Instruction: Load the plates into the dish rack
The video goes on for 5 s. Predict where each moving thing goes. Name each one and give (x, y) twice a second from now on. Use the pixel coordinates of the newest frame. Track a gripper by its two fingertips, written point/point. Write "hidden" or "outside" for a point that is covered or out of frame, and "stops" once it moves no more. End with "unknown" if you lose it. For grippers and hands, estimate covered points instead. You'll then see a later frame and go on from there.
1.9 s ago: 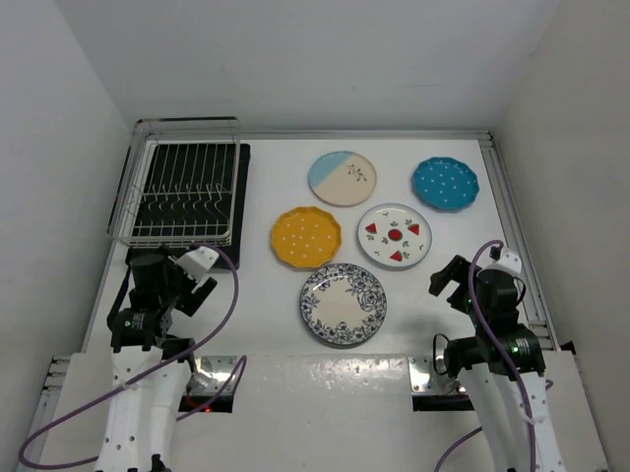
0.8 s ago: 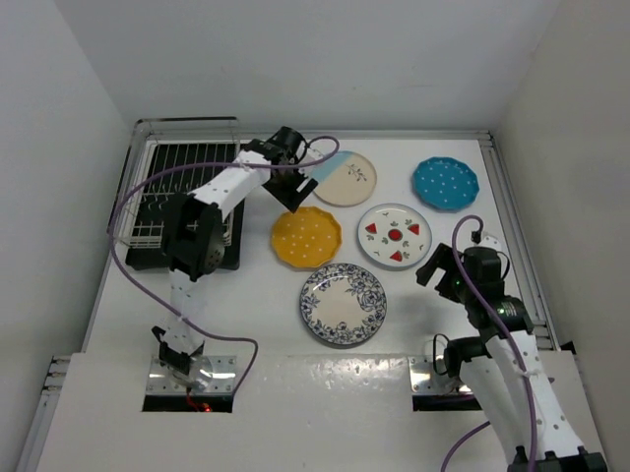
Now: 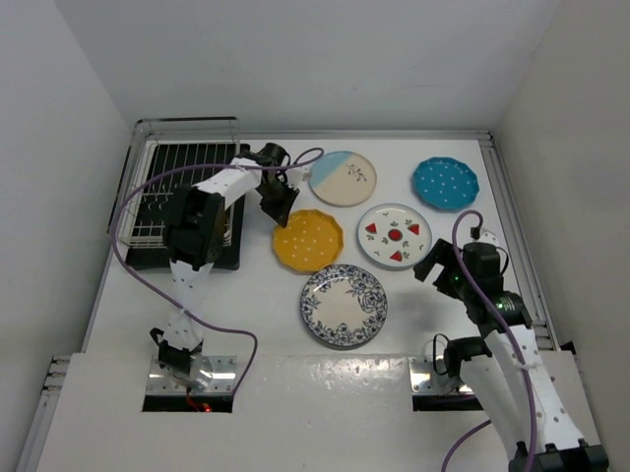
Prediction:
yellow polka-dot plate: (308, 240) (296, 212) (283, 187) (212, 148) (138, 150) (106, 168) (126, 195) (131, 195) stops
robot's left gripper: (285, 226)/(286, 227) (283, 212)/(283, 212) (263, 162)/(263, 162) (200, 101)/(200, 101) (97, 131)/(97, 131) (82, 147)/(82, 147) (104, 174)/(104, 174) (103, 173)/(120, 177) (120, 147)/(145, 155) (225, 156)/(245, 172) (232, 176)/(250, 192)
robot's right gripper: (416, 267)/(448, 282) (421, 263)/(453, 278) (422, 262)/(454, 277) (425, 260)/(457, 275) (422, 253)/(454, 267) (420, 243)/(453, 257) (424, 243)/(457, 257) (421, 247)/(454, 260) (408, 259)/(437, 274) (414, 253)/(431, 267) (418, 250)/(419, 251)

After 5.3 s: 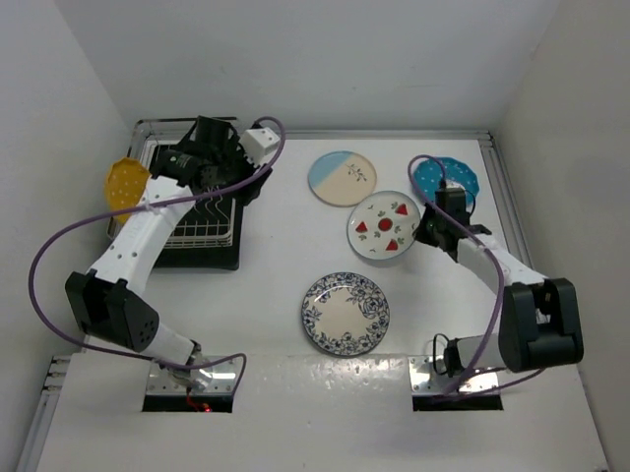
white watermelon-pattern plate: (384, 225) (348, 227) (338, 230) (329, 208) (298, 162) hidden (144, 173) (146, 162) (152, 182) (154, 191) (153, 193)
robot's left gripper: (243, 177)/(260, 195) (299, 183)/(309, 204) (325, 195)/(330, 216) (327, 208)/(327, 209) (235, 116)/(237, 117) (117, 161)/(119, 161) (125, 172)/(127, 172) (125, 150)/(127, 150) (134, 177)/(136, 177) (126, 187)/(141, 188) (119, 169)/(144, 170)
robot's right gripper: (417, 233)/(418, 233) (380, 214)/(381, 213) (364, 212)/(365, 212) (367, 210)/(378, 203) (377, 194)/(409, 186) (378, 211)/(409, 204) (377, 219)/(408, 211) (378, 218)/(409, 211) (378, 218)/(411, 210) (378, 221)/(412, 213) (414, 211)/(447, 224)

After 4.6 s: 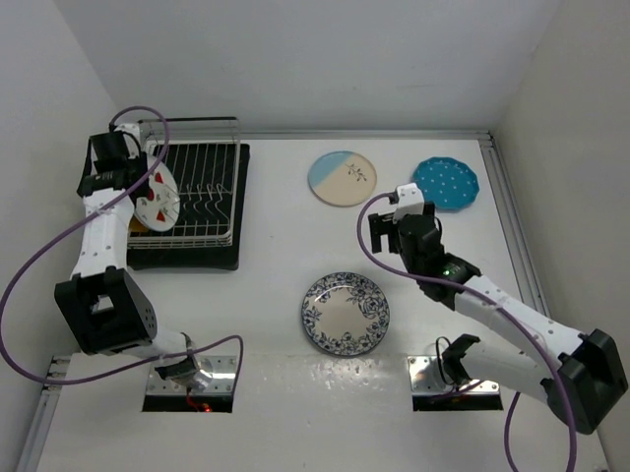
blue polka-dot plate: (445, 184) (445, 184) (445, 184) (445, 181) (416, 213) (385, 240) (367, 242) (362, 239) (331, 193) (241, 147) (142, 139)
robot's left gripper: (119, 189)/(138, 188) (127, 156)/(154, 159) (186, 164)/(208, 179) (184, 174)/(206, 190) (234, 175)/(250, 193) (328, 202)/(337, 219) (338, 224)/(348, 238) (339, 231)/(339, 231) (304, 180)/(304, 180) (202, 126)/(202, 126) (107, 148)/(107, 148)
robot's right gripper: (376, 227)/(412, 219) (435, 198)/(463, 218) (462, 196)/(480, 216) (469, 199)/(470, 200) (447, 238)/(448, 238) (420, 240)/(421, 240) (402, 234)/(403, 234) (400, 232)/(401, 232) (389, 223)/(409, 224) (391, 229)/(411, 231) (388, 230)/(409, 232)

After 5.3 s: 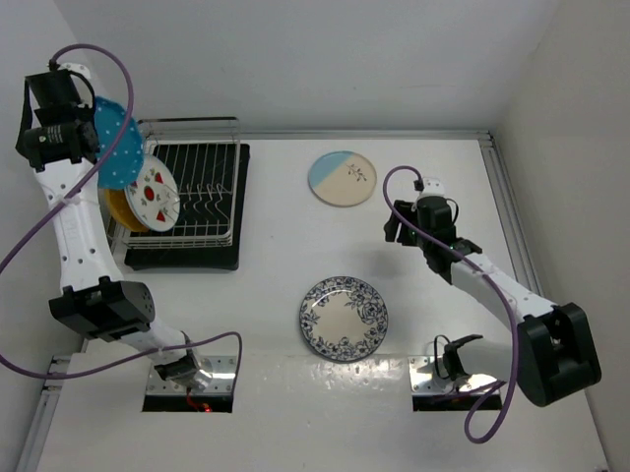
blue polka-dot plate: (111, 143) (99, 147) (113, 166) (132, 185) hidden hidden hidden hidden (142, 196) stops
robot's left gripper: (70, 144)/(70, 144) (50, 143)/(50, 143) (82, 167)/(82, 167) (95, 182)/(95, 182) (96, 185)/(96, 185) (109, 197)/(109, 197) (116, 200)/(118, 200) (114, 185)/(122, 186) (101, 156)/(122, 157) (196, 142)/(222, 157) (296, 257)/(302, 279)
robot's right gripper: (386, 226)/(408, 227) (380, 220)/(401, 221) (384, 219)/(407, 219) (390, 225)/(413, 225) (392, 225)/(414, 225) (392, 225)/(415, 225) (395, 226)/(418, 226) (397, 228)/(420, 229) (397, 230)/(421, 230) (381, 236)/(414, 234) (373, 264)/(398, 263)

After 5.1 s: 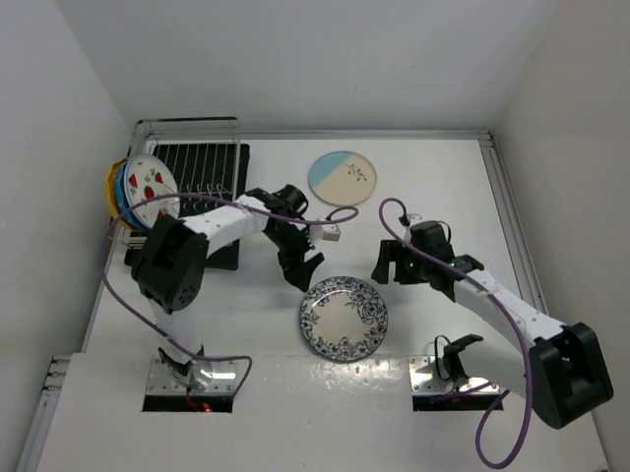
dark floral-rimmed plate: (344, 319) (344, 320) (342, 321) (335, 312) (328, 298) (298, 249) (254, 191) (199, 154) (160, 156) (150, 167) (153, 178)
robot's left gripper: (303, 270)/(307, 290) (317, 293)/(321, 307) (314, 300)/(319, 309) (308, 290)/(312, 294) (301, 285)/(301, 285) (273, 228)/(273, 228) (233, 181)/(233, 181) (161, 132)/(161, 132) (125, 148)/(125, 148) (118, 161)/(118, 161) (124, 157)/(124, 157)
robot's right gripper: (373, 275)/(399, 274) (378, 308)/(396, 310) (375, 307)/(376, 307) (369, 288)/(371, 288) (361, 281)/(365, 280) (358, 260)/(383, 260) (368, 254)/(395, 255) (372, 257)/(399, 259) (381, 267)/(409, 269) stops

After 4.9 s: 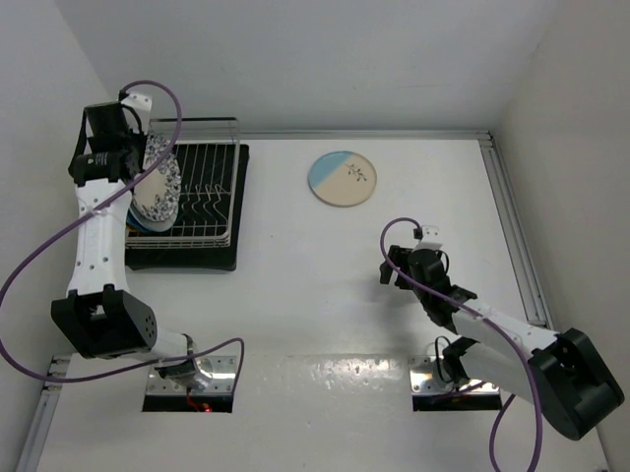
dark floral-rimmed plate: (155, 178) (144, 177) (147, 174) (154, 182) (163, 194) stops
cream and light blue plate: (343, 179) (343, 179) (343, 179) (343, 179) (343, 179) (343, 179) (342, 179) (341, 176) (345, 213) (344, 251) (345, 259)
robot's left gripper: (124, 159)/(124, 159) (115, 151)/(115, 151) (118, 150)/(118, 150) (131, 165)/(131, 165) (139, 174)/(142, 175) (123, 119)/(161, 127) (195, 189)/(217, 202) (204, 194)/(225, 208) (284, 202)/(299, 218) (302, 226)/(319, 240) (318, 247)/(318, 247)
robot's right gripper: (382, 266)/(409, 268) (382, 265)/(410, 268) (383, 263)/(411, 266) (385, 262)/(413, 265) (385, 264)/(415, 267) (375, 241)/(403, 244) (365, 175)/(387, 186) (376, 180)/(377, 180) (380, 225)/(380, 226) (383, 265)/(384, 265) (383, 265)/(383, 265)

